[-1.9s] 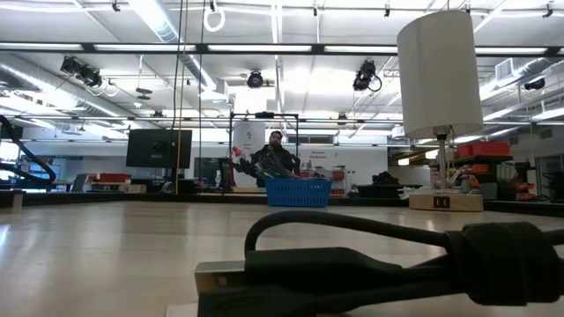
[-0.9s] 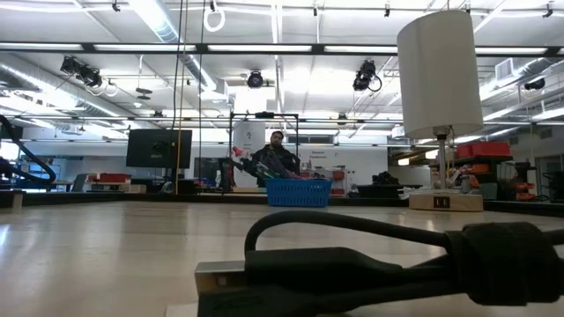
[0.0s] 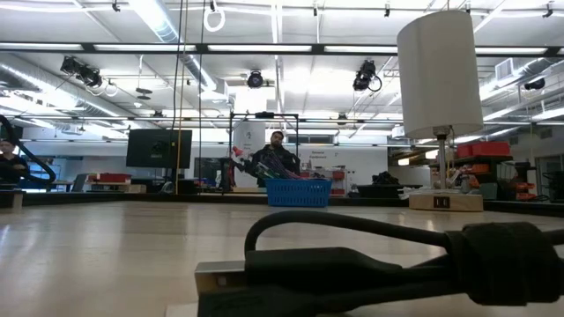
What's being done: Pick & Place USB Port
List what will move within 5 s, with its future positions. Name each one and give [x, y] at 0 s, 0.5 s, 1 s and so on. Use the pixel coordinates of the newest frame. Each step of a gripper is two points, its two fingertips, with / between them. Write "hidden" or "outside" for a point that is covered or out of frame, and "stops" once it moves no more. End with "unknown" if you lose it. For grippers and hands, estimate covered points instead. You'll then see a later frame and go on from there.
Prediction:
bundled black USB cable: [388, 269] [388, 269] [388, 269] [388, 269] [388, 269] [388, 270] [371, 245] [343, 202] [316, 159] hidden hidden
robot's left gripper: outside outside outside [189, 52]/[186, 50] [200, 60]/[198, 59] [198, 59]/[196, 58] [197, 59]/[195, 58] [197, 59]/[195, 58] [201, 58]/[200, 56] [273, 1]/outside outside
robot's right gripper: outside outside outside [412, 48]/[394, 69] [490, 194]/[445, 213] outside/[505, 203] outside/[525, 281] outside [376, 183]/[376, 183] [318, 30]/[318, 30] outside

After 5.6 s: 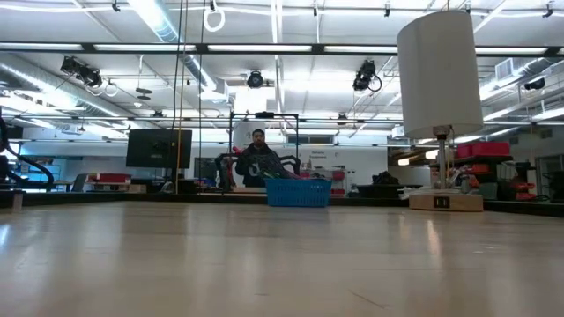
robot's left gripper: outside outside outside outside outside outside outside outside outside outside [248, 52]/[249, 51]

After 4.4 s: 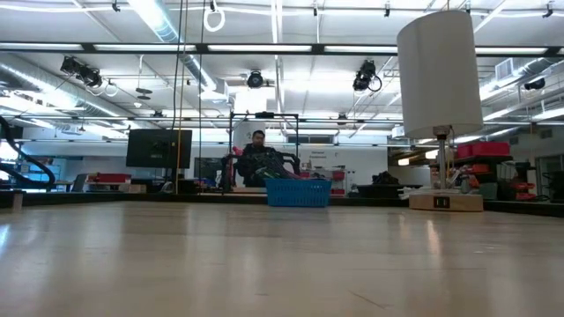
robot's left gripper: outside [244, 46]/[245, 46] [265, 57]/[266, 55] [261, 9]/[263, 4] outside outside [189, 42]/[189, 37] [154, 109]/[154, 106] [153, 75]/[153, 70] [154, 88]/[155, 84] [150, 94]/[152, 91]
robot's right gripper: outside outside outside outside [395, 42]/[390, 51] [442, 114]/[434, 118] [449, 41]/[442, 51] [440, 45]/[436, 54] [442, 43]/[437, 52] [443, 43]/[437, 52] [441, 81]/[435, 88]

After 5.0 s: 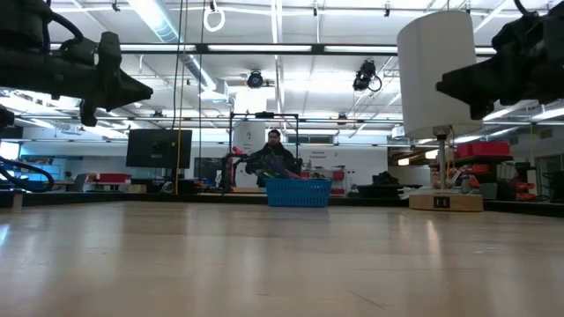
robot's left gripper: [150, 94]/[152, 91] [151, 94]/[152, 90] [153, 90]/[155, 86] [152, 69]/[150, 65] [142, 59]/[137, 55] [136, 68]/[131, 65] [121, 55]/[114, 51] stops

